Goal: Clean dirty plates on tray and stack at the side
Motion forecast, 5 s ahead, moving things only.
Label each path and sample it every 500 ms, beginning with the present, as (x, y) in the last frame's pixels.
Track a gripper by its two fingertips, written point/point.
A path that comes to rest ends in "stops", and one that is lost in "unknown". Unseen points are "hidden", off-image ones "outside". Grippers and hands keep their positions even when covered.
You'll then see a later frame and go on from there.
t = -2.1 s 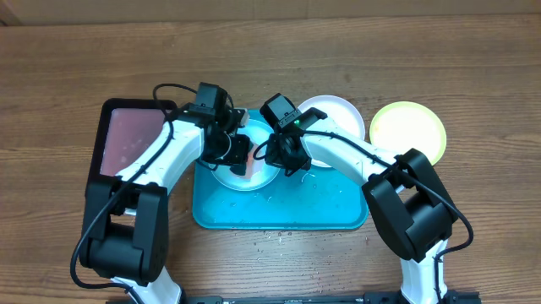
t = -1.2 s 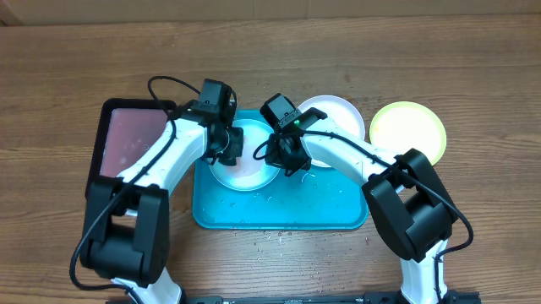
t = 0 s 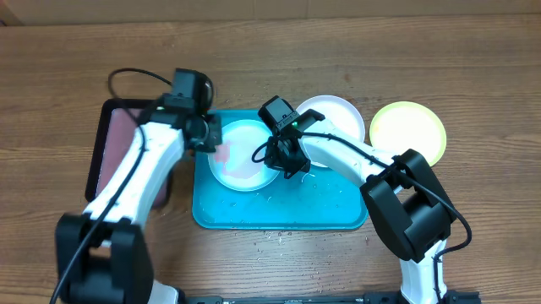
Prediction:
light blue plate: (244, 155) (247, 156) (258, 150) (261, 142) (256, 138) (252, 133) stops
pink and green sponge: (216, 144) (169, 136) (159, 139) (158, 145) (156, 147) (155, 150) (151, 154) stops
robot's left gripper: (205, 134)/(205, 134) (158, 133)/(158, 133) (156, 138)/(159, 138) (142, 147)/(167, 145) (143, 149)/(166, 147) (147, 155)/(166, 153) (149, 162)/(149, 162) (137, 142)/(165, 137) (146, 137)/(164, 135) (154, 143)/(156, 143) (131, 141)/(158, 135)
robot's right gripper: (282, 166)/(285, 166) (282, 167)/(282, 167) (303, 143)/(303, 143) (293, 136)/(293, 136) (287, 132)/(287, 132) stops

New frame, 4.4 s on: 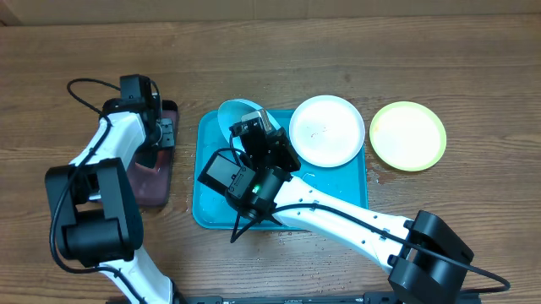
light blue plate: (252, 133) (252, 131) (253, 130) (258, 126) (286, 111) (384, 106) (406, 128) (408, 134) stops
robot's left gripper: (148, 142)/(164, 141) (135, 142)/(155, 138) (138, 147)/(166, 140) (143, 148)/(170, 140) stops
robot's right gripper: (287, 132)/(287, 132) (287, 132)/(287, 132) (289, 130)/(289, 130) (292, 131)/(292, 131) (328, 119)/(328, 119) (415, 132)/(415, 132) (433, 157)/(433, 158) (390, 129)/(409, 145) (354, 120)/(373, 125) (357, 126)/(370, 129) (360, 134)/(369, 136)

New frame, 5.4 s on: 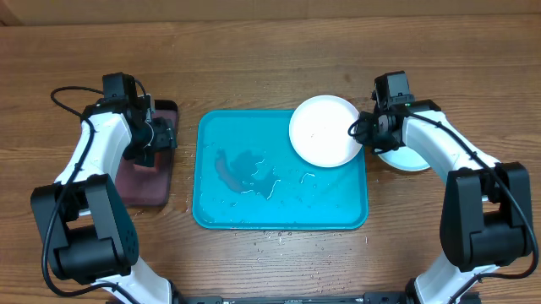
white plate: (327, 131) (314, 135) (273, 158) stops
pink and green sponge: (147, 154) (147, 154) (147, 154) (147, 154) (147, 154) (140, 156) (138, 156) (142, 156) (149, 154) (157, 149) (153, 145)
black tray of pink liquid: (132, 153) (132, 153) (132, 153) (132, 153) (132, 153) (124, 154) (121, 155) (123, 154) (128, 152) (145, 149) (145, 149)
robot's left gripper: (143, 148)/(171, 141) (143, 148)/(171, 141) (143, 148)/(171, 141) (144, 149)/(171, 141) (140, 149)/(169, 142) (137, 151)/(162, 147) (131, 146)/(158, 142) (122, 152)/(148, 147) (148, 154)/(149, 153) (163, 151)/(163, 151) (150, 129)/(150, 129)
robot's right gripper: (362, 137)/(367, 138) (350, 145)/(350, 145) (309, 163)/(314, 165) (305, 153)/(316, 156) (309, 162)/(310, 162) stops

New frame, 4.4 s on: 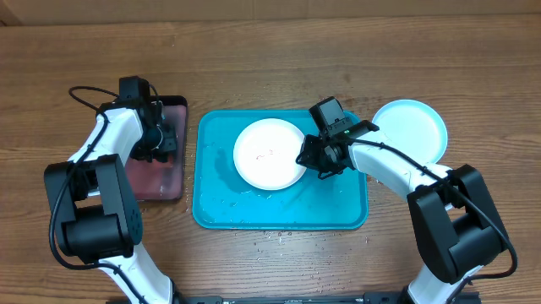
white plate: (270, 155) (270, 155) (270, 155) (270, 155) (270, 155) (270, 155) (269, 155) (261, 159) (258, 162) stops
pink and green sponge: (158, 150) (154, 146) (149, 142) (145, 138) (146, 137) (146, 137) (161, 128) (204, 120) (265, 150) (262, 155) (259, 159)
robot's left gripper: (162, 152)/(163, 151) (152, 132)/(152, 132) (148, 143)/(148, 143) (146, 142)/(147, 142) (149, 141)/(149, 141) (149, 141)/(149, 141) (154, 162)/(154, 162) (204, 128)/(205, 128) (262, 154)/(262, 154) (241, 166)/(241, 166) (264, 144)/(264, 144)
robot's right gripper: (309, 162)/(310, 162) (309, 162)/(310, 162) (309, 162)/(310, 162) (309, 162)/(310, 162) (309, 162)/(310, 162) (309, 162)/(310, 162) (309, 161)/(309, 161) (301, 165)/(301, 165) stops

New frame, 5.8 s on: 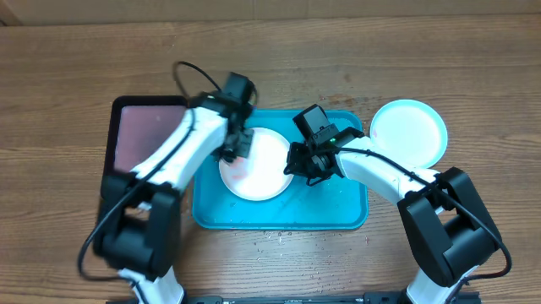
white plate: (256, 164) (262, 161) (276, 140) (273, 130) (269, 122) (271, 119) (283, 119) (352, 123) (407, 128) (408, 134) (408, 134)
pink and green sponge: (236, 150) (191, 123) (160, 133) (159, 141) (160, 145) stops
robot's left gripper: (230, 150)/(230, 150) (185, 127)/(186, 127) (158, 136)/(158, 136) (159, 146)/(159, 146) (150, 147)/(156, 146) (142, 147)/(169, 144) (148, 143)/(184, 137) (150, 146)/(188, 139) (150, 146)/(188, 139) (152, 163)/(190, 152) (149, 180)/(189, 168)
robot's right gripper: (297, 168)/(297, 168) (303, 162)/(303, 162) (316, 138)/(316, 138) (303, 123)/(303, 123) (301, 117)/(301, 117) (304, 115)/(304, 115) (315, 119)/(315, 119) (406, 129)/(406, 130) (437, 146)/(449, 160) (359, 135)/(392, 148) (353, 145)/(393, 150)

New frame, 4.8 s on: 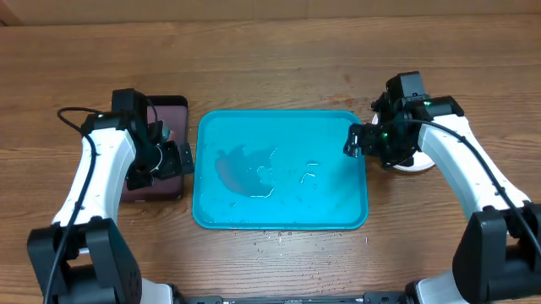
robot's left gripper: (152, 182)/(191, 169) (147, 171)/(190, 166) (145, 171)/(190, 169) (147, 174)/(191, 171) (150, 176)/(192, 172) (153, 179)/(194, 175) (155, 182)/(195, 176) (155, 182)/(195, 177) (152, 181)/(195, 178) (158, 166)/(204, 174) (147, 178)/(193, 178)
robot's right gripper: (347, 152)/(385, 157) (370, 158)/(412, 160) (384, 170)/(429, 171) (386, 170)/(432, 172) (409, 158)/(456, 159) (398, 165)/(443, 163) (388, 172)/(433, 168) stops

